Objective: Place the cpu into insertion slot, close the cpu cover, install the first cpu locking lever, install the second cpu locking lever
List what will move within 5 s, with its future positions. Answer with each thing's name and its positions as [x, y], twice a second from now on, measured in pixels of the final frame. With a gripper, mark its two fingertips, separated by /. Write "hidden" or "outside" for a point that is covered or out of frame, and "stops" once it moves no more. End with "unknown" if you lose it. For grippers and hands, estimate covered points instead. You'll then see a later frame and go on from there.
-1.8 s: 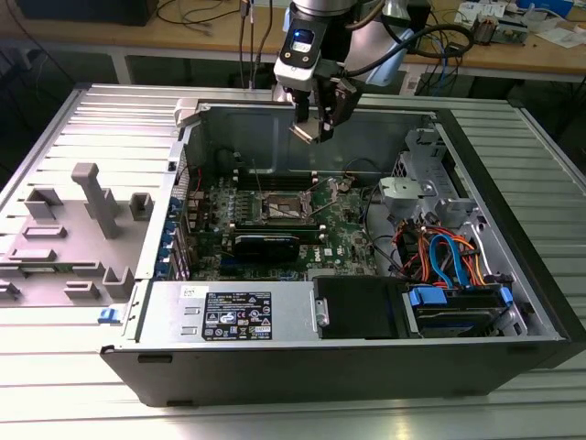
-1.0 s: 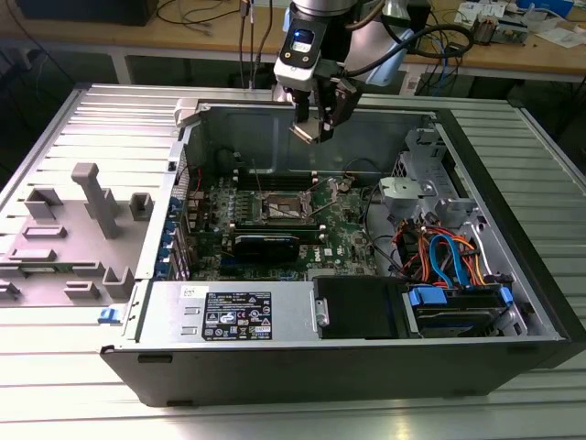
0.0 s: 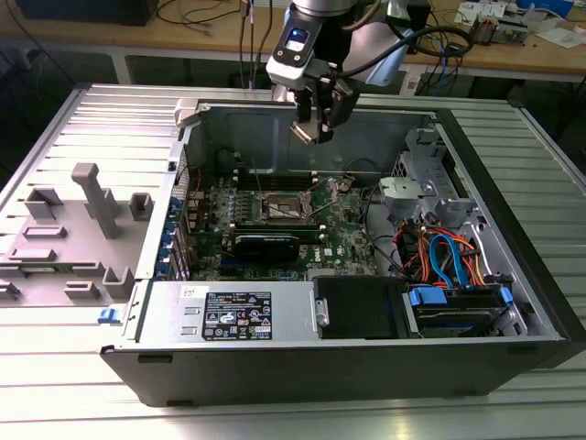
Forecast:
gripper: [322, 141]/[305, 124] [321, 142]/[306, 125] [320, 143]/[307, 125] [320, 143]/[307, 126] [320, 143]/[307, 126] [320, 143]/[307, 126] [320, 144]/[308, 126] [319, 146]/[309, 128] [317, 148]/[309, 130] stops

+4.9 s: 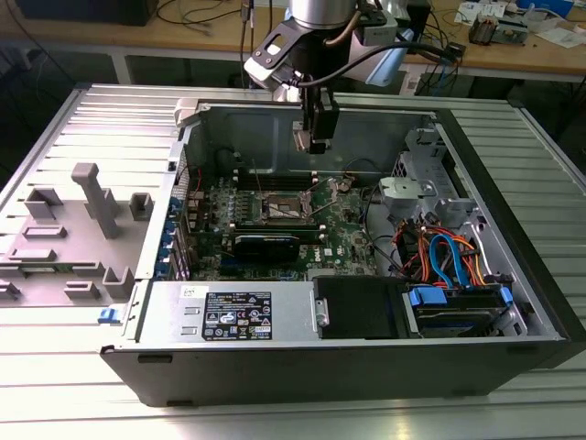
silver CPU chip: [310, 138] [310, 138] [310, 138] [310, 138] [310, 139] [310, 141] [310, 144] [310, 146] [310, 151] stops
gripper: [316, 152]/[310, 133] [316, 152]/[310, 134] [316, 152]/[310, 134] [316, 152]/[310, 134] [316, 152]/[310, 134] [316, 153]/[310, 134] [315, 155]/[310, 136] [315, 159]/[309, 141] [314, 164]/[309, 145] stops

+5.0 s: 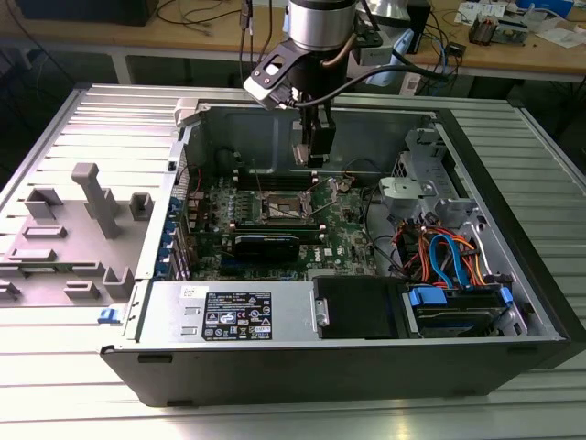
silver CPU chip: [309, 154] [309, 156] [309, 158] [309, 160] [309, 162] [309, 166] [309, 169] [309, 171] stops
gripper: [314, 166]/[309, 147] [314, 166]/[309, 148] [314, 169]/[309, 150] [314, 171]/[309, 152] [313, 174]/[308, 155] [313, 176]/[308, 157] [313, 180]/[308, 161] [312, 183]/[308, 164] stops

